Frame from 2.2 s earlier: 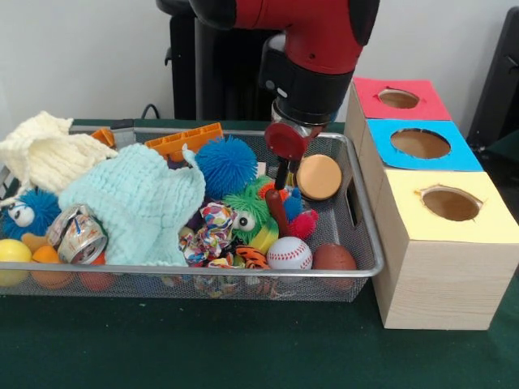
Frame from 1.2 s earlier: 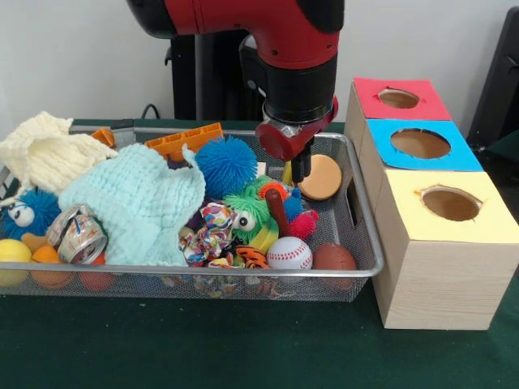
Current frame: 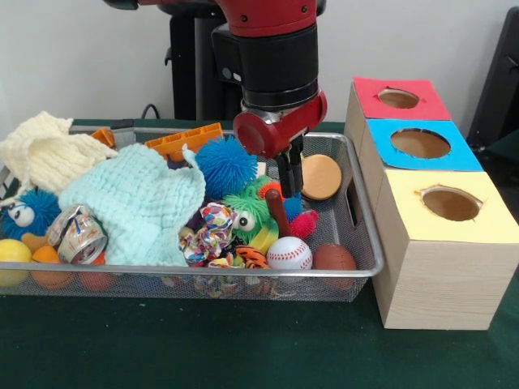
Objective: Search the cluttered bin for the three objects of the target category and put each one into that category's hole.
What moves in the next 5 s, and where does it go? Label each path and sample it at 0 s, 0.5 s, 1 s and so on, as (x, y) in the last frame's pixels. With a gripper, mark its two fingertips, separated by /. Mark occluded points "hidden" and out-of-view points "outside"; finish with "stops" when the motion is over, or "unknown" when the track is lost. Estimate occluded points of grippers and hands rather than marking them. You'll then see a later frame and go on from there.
gripper: (294, 195)/(294, 195) (306, 199)/(306, 199) (306, 204)/(306, 204) (300, 206)/(300, 206) (293, 208)/(293, 208) (273, 218)/(273, 218) (270, 224)/(270, 224) (278, 218)/(262, 233) (290, 218)/(275, 233) (291, 217)/(278, 231) (281, 219)/(270, 233)

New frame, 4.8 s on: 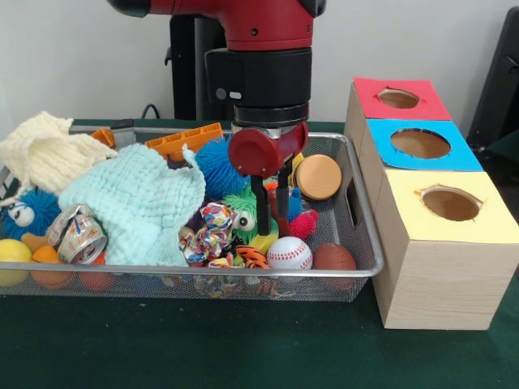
gripper: (282, 219)/(270, 232) (281, 220)/(270, 233) (278, 223)/(267, 237) (265, 231)/(256, 244) (263, 242)/(255, 257) (259, 252)/(252, 267) (256, 261)/(250, 276) (255, 262)/(248, 277) (248, 269)/(248, 269) (237, 269)/(237, 269) (236, 245)/(236, 245)

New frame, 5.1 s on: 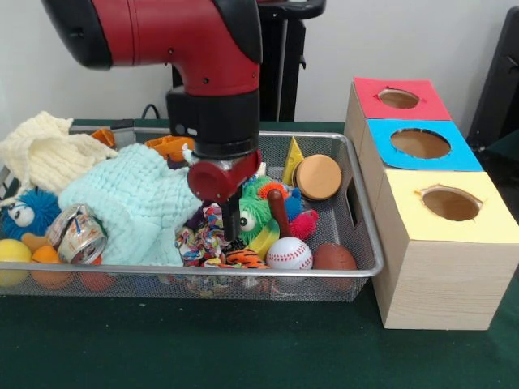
gripper: (235, 238)/(235, 238) (241, 193)/(241, 193) (296, 191)/(296, 191) (306, 196)/(306, 196) (287, 205)/(287, 205) (255, 212)/(255, 212) (237, 229)/(237, 229) (246, 232)/(244, 235) (253, 227)/(243, 242) (259, 232)/(250, 247) (263, 238)/(254, 252)

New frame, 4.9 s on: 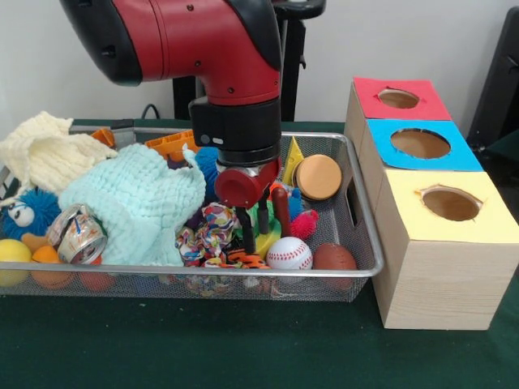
orange striped plush tiger: (249, 267) (249, 267) (249, 267) (249, 268) (247, 268) (247, 267) (243, 256) (228, 221) (262, 195) (315, 152) (337, 112)
brown toy sausage: (282, 215) (291, 230) (293, 230) (294, 233) (307, 239) stops
gripper: (264, 236)/(256, 251) (256, 247)/(249, 262) (250, 254)/(243, 268) (250, 260)/(242, 274) (248, 266)/(241, 279) (245, 273)/(245, 273) (240, 262)/(240, 262) (227, 225)/(226, 226) (264, 196)/(264, 196) (310, 156)/(310, 157) (333, 111)/(333, 111)

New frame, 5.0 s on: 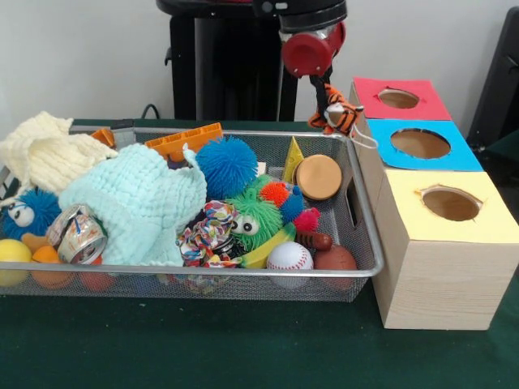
orange striped plush tiger: (337, 112) (341, 97) (391, 83) (431, 68) (439, 66) (428, 73) (413, 79) (403, 81) (405, 83) (393, 83) (382, 80)
gripper: (333, 110)/(333, 110) (339, 97)/(339, 97) (378, 87)/(378, 87) (425, 69)/(425, 70) (429, 70)/(429, 70) (418, 78)/(418, 78) (404, 80)/(404, 81) (394, 80)/(394, 81) (396, 82)/(396, 82) (385, 82)/(385, 82) (373, 79)/(373, 81)

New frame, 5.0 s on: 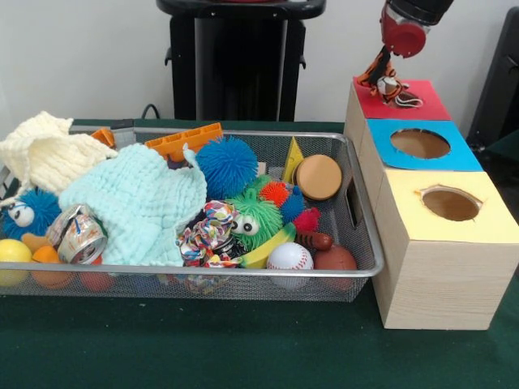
orange striped plush tiger: (382, 80) (397, 99) hidden hidden hidden hidden hidden hidden hidden hidden hidden
gripper: (372, 79)/(373, 82) (372, 72)/(375, 85) (375, 73)/(377, 86) (366, 74)/(366, 86) (326, 87)/(317, 97) (272, 108)/(255, 118) (240, 134)/(221, 147) (227, 150)/(209, 164) (223, 150)/(206, 164) (214, 157)/(197, 171) (201, 182)/(184, 195)

